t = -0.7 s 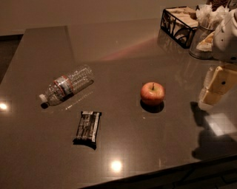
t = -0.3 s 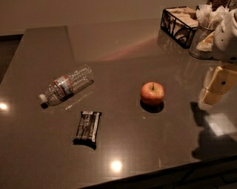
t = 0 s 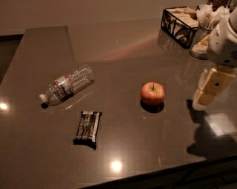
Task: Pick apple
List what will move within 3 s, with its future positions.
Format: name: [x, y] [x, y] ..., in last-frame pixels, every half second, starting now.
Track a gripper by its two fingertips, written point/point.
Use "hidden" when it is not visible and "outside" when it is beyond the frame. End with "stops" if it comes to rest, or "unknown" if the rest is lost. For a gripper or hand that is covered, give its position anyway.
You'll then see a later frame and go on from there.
red apple: [153, 94] [153, 94] [152, 94] [152, 95] [152, 96] [152, 90] [151, 85]
robot gripper: [197, 108]/[193, 49] [182, 112]/[178, 58] [170, 112]/[166, 67] [159, 109]/[156, 75] [148, 107]/[145, 83] [148, 102]/[143, 78] [147, 97]/[142, 72]

